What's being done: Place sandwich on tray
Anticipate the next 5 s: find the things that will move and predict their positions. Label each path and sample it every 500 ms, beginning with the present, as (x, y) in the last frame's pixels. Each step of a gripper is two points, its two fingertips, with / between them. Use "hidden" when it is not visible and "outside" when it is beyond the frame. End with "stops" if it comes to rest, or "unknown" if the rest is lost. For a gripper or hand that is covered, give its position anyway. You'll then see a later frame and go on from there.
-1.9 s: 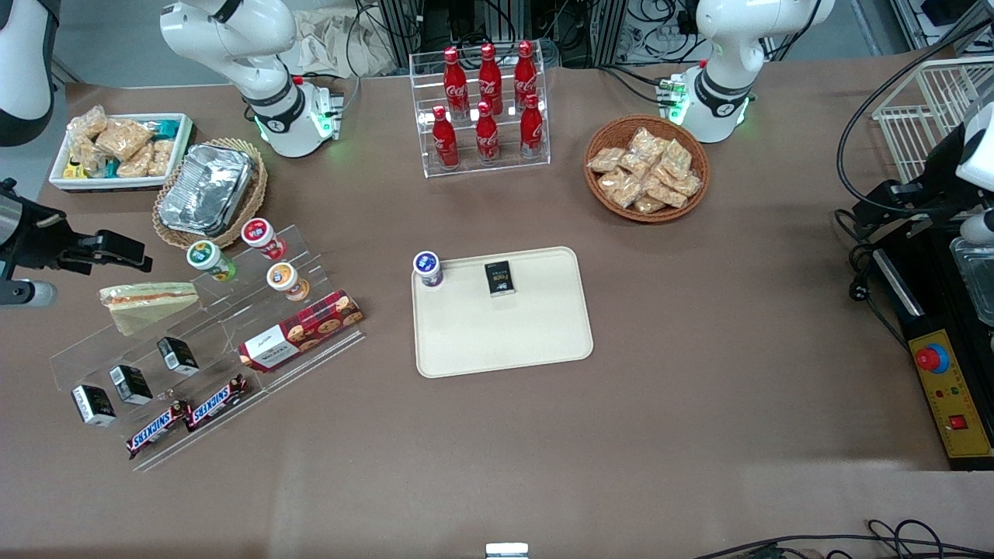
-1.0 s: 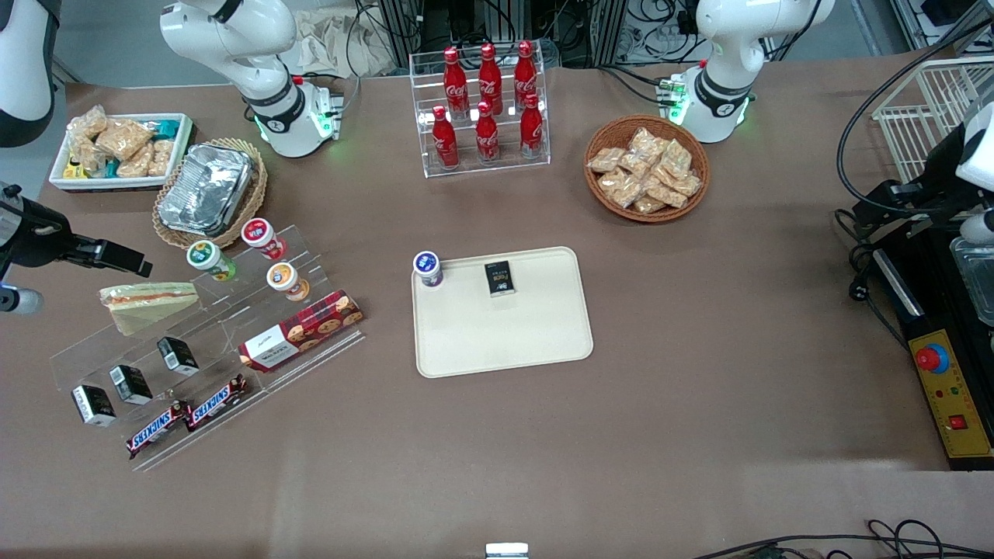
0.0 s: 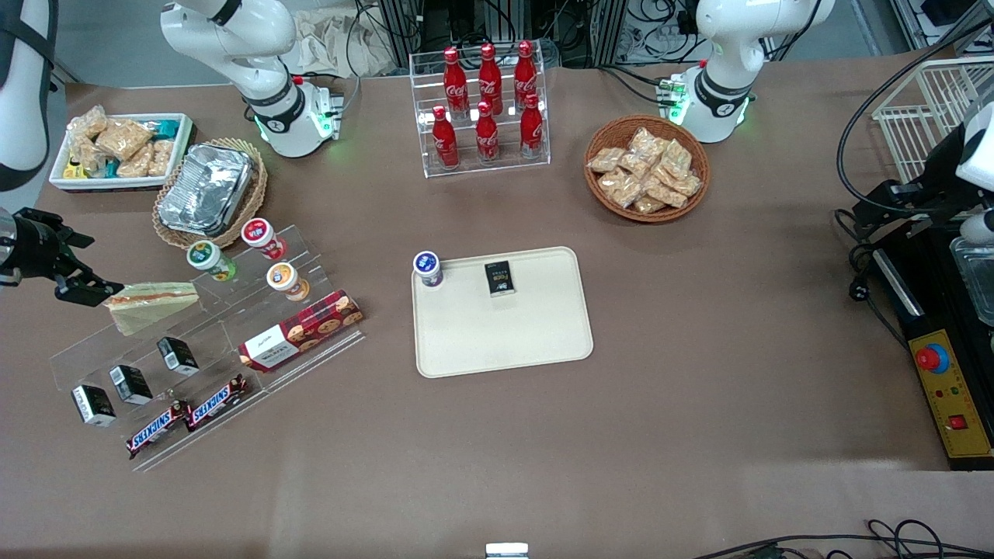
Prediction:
wrapped triangular sandwich: (148, 304) (148, 304) (148, 304) (148, 304) (148, 304) (134, 310) (103, 305) (127, 295) (215, 294) (313, 299) (394, 304)
gripper: (92, 246)/(119, 289) (115, 260)/(127, 304) (119, 264)/(126, 306) (132, 274)/(132, 316) (137, 282)/(136, 321) (132, 301)/(131, 318) (87, 306)/(89, 315) (109, 291)/(115, 298) (212, 282)/(221, 287) (319, 276)/(330, 276) (409, 286)/(419, 283)

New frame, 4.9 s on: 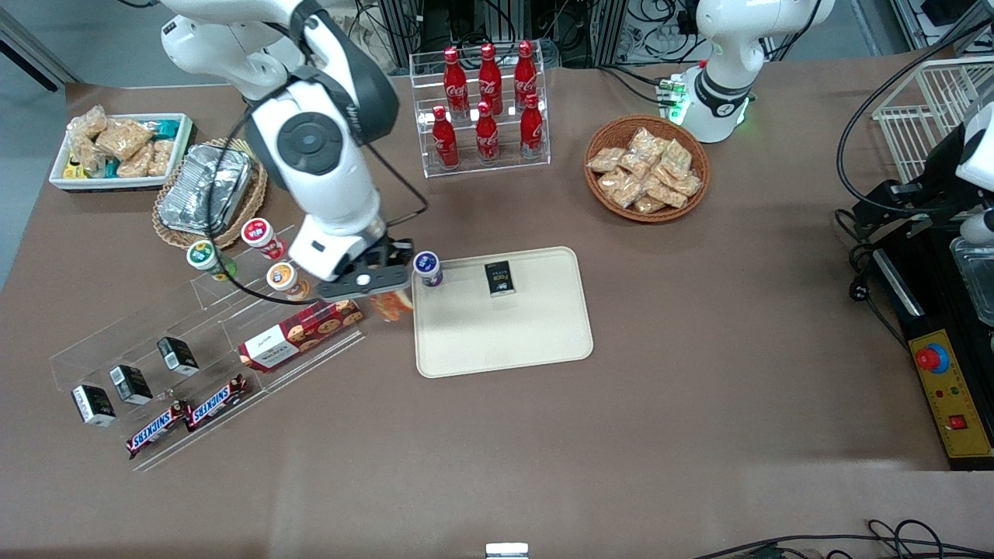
wrapped triangular sandwich: (382, 303) (424, 307) (466, 312) (500, 318) (498, 331) (495, 345) stops
gripper: (379, 280)/(390, 278) (465, 286)/(473, 280) (499, 304)/(504, 297) (495, 325)/(497, 318) (492, 351)/(493, 344) (495, 350)/(496, 343) (501, 347)/(502, 340) (504, 350)/(505, 332) (504, 354)/(509, 319) (492, 350)/(502, 313) (444, 332)/(462, 291)

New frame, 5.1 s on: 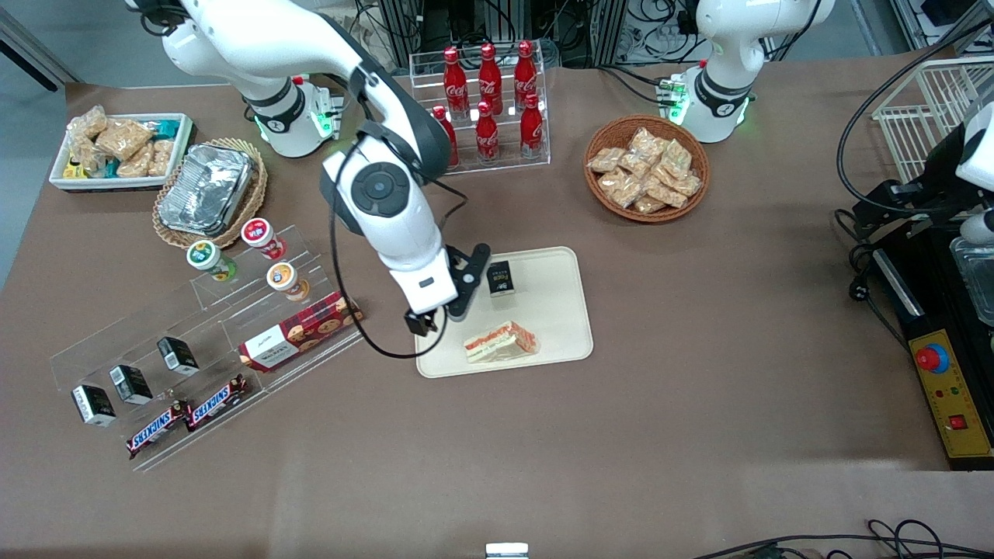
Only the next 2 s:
gripper: (433, 327)/(452, 286) (380, 295)/(414, 258) (264, 299)/(317, 275) (116, 285)/(176, 273) (80, 283)/(138, 275)

